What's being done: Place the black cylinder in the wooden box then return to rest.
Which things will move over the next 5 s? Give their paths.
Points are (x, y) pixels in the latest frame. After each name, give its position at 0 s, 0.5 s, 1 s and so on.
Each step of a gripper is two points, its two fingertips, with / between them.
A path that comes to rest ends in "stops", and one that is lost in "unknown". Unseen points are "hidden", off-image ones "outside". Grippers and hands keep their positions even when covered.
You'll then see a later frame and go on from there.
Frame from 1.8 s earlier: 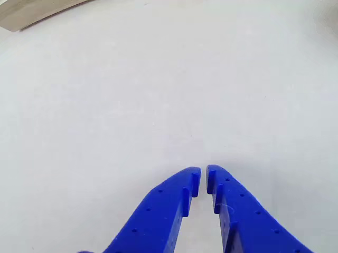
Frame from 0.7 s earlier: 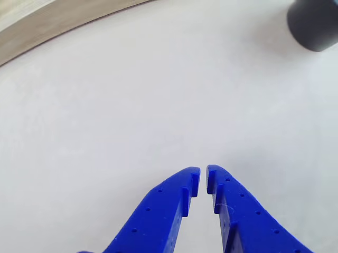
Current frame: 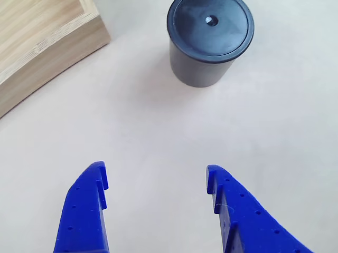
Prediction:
black cylinder: (208, 38) (177, 85) (164, 123) (169, 143) (160, 157) (152, 169) (146, 179) (146, 178) (154, 178) (160, 178) (160, 178)
blue gripper: (101, 163)/(210, 167) (97, 163)/(210, 167) (95, 163)/(210, 167) (95, 163)/(210, 167) (95, 163)/(210, 167) (95, 163)/(210, 167) (95, 163)/(210, 167) (95, 163)/(210, 167) (104, 163)/(211, 167) (110, 163)/(211, 167) (110, 163)/(211, 167)

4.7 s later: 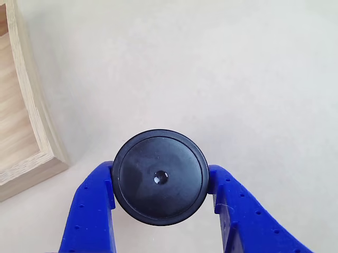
black cylinder: (160, 178) (160, 178) (160, 178) (161, 178) (161, 178) (161, 177) (161, 177) (161, 176) (153, 169) (143, 165) (142, 162)
blue gripper: (110, 163)/(211, 167) (110, 163)/(211, 167) (110, 163)/(212, 167) (110, 163)/(212, 167) (110, 163)/(212, 167) (110, 163)/(212, 167) (110, 163)/(212, 167) (109, 163)/(213, 167) (99, 163)/(212, 167) (88, 164)/(210, 167) (90, 164)/(210, 167)

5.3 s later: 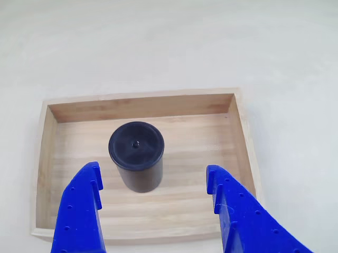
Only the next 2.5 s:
black cylinder: (137, 155) (142, 95) (146, 46) hidden hidden hidden
blue gripper: (95, 163)/(210, 167) (148, 166)/(210, 167) (192, 168)/(210, 167) (198, 169)/(210, 167) stops

